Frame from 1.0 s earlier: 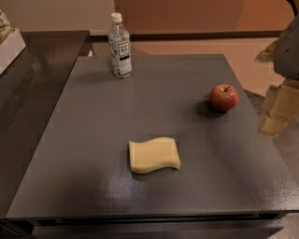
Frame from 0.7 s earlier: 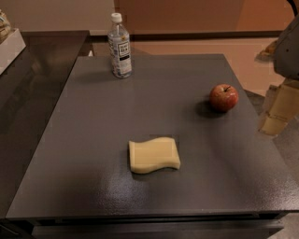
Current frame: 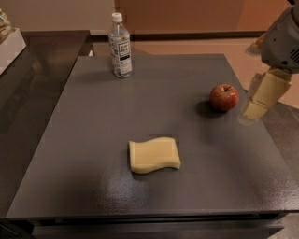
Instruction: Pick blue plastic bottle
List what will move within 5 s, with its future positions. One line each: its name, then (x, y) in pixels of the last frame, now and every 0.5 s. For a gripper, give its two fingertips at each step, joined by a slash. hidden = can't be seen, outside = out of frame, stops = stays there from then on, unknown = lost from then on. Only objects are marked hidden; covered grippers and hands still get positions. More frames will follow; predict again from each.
clear plastic bottle with white cap: (120, 48) (120, 48) (120, 48) (120, 48) (120, 48) (120, 48) (120, 48) (120, 48) (120, 48) (120, 48) (121, 40)
robot gripper: (245, 121)/(248, 51) (221, 107)/(231, 45) (199, 91)/(215, 37) (175, 77)/(196, 32) (156, 68)/(178, 29) (138, 61)/(162, 26) (123, 57)/(147, 25) (113, 55)/(137, 25) (107, 53)/(130, 25) (110, 49)/(118, 37) (110, 40)/(118, 29)

